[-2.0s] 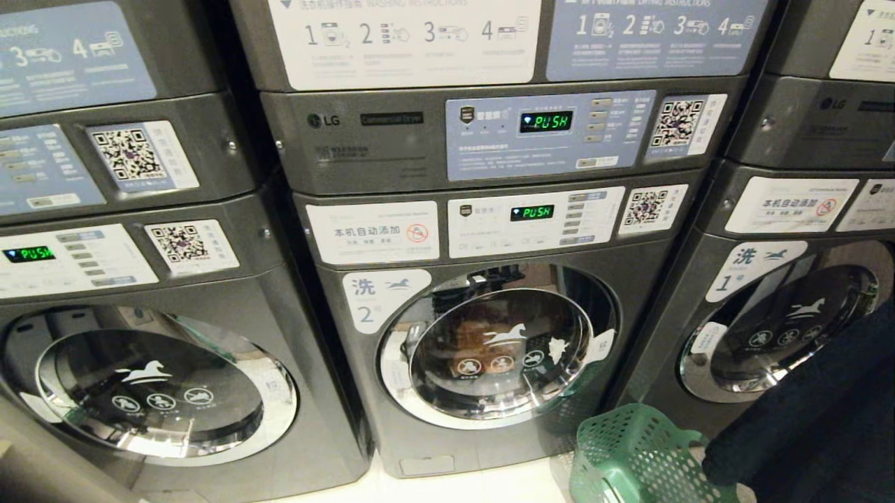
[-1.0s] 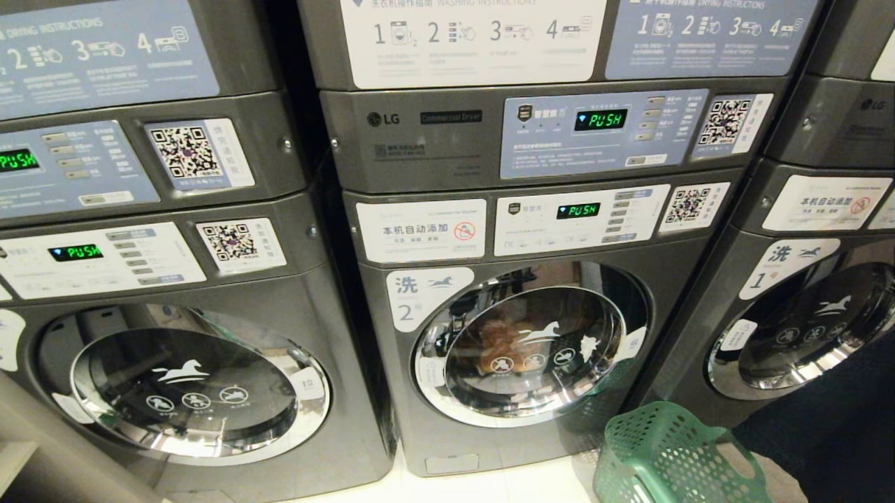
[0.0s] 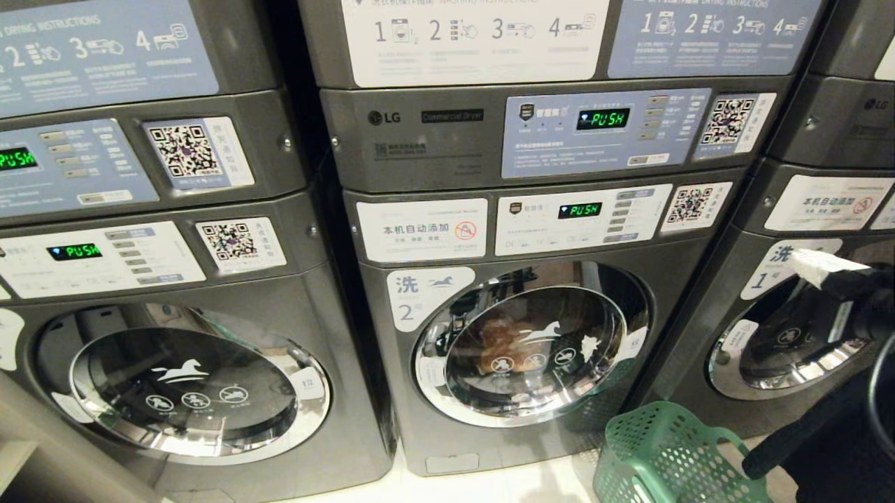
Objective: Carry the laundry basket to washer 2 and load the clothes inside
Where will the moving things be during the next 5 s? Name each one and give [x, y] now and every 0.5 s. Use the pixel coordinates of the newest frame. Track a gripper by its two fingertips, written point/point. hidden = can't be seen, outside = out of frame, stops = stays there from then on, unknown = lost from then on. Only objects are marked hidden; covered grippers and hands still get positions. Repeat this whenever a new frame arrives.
robot's right gripper: [796, 256]/[799, 255] [721, 255]/[724, 254] [689, 253]/[692, 252] [660, 246]/[663, 246] [646, 249]/[649, 248] [644, 244]/[646, 244] [652, 244]/[655, 244] [645, 243]/[647, 242] [658, 253]/[660, 253] [685, 243]/[688, 243] [692, 234]/[695, 234]

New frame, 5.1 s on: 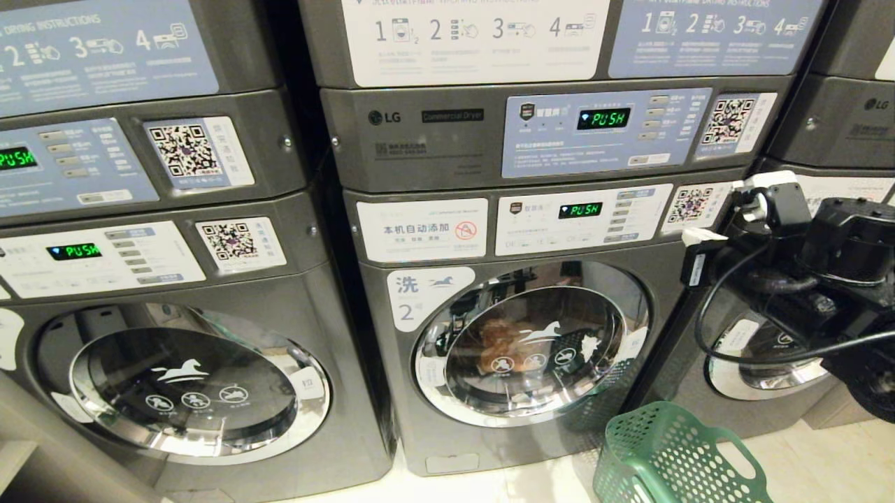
robot's right gripper: [690, 231]/[693, 231] [677, 215]/[680, 215] [668, 213]/[671, 212] [650, 216]/[652, 215] [651, 207]/[653, 206] [648, 211]/[650, 211] [641, 205]/[643, 205] [634, 203]/[636, 203] [630, 205]/[632, 205] [629, 210]/[631, 210] [625, 210]/[626, 209]

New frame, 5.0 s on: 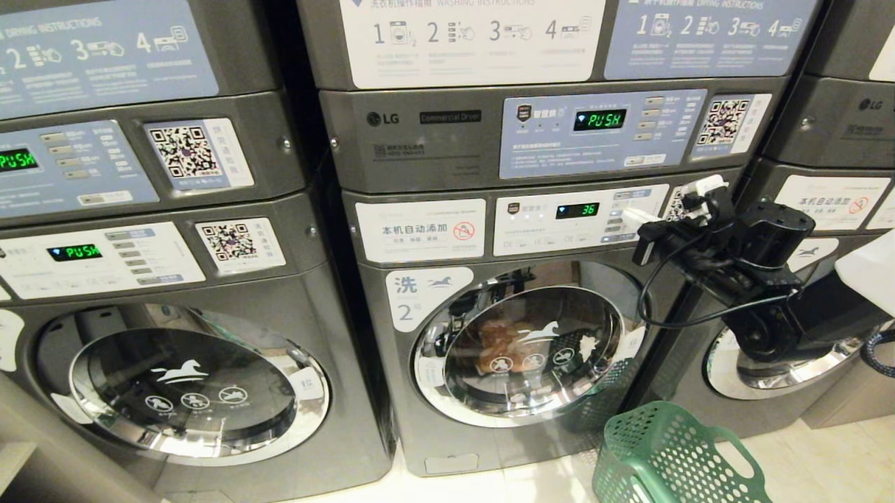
robot's right gripper: [625, 210]/[626, 209] [624, 220]/[626, 220] [626, 226]/[628, 225] [626, 222]/[628, 222] [626, 223]/[628, 222] [624, 222]/[626, 222] [624, 224]/[626, 224] [627, 227]/[629, 227] stops

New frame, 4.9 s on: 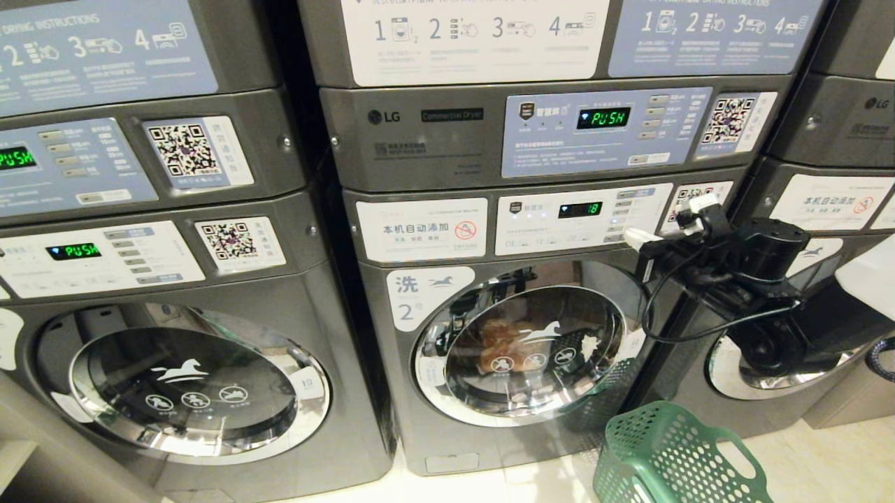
robot's right gripper: [630, 229]/[632, 229] [628, 235]/[630, 234] [625, 234]/[627, 233] [619, 234]/[621, 234] [613, 240]/[614, 239] [610, 238]/[611, 238] [614, 235]/[615, 235] [617, 237]/[618, 237] [622, 240]/[624, 240] [690, 323]/[692, 322] [815, 478]/[819, 477]

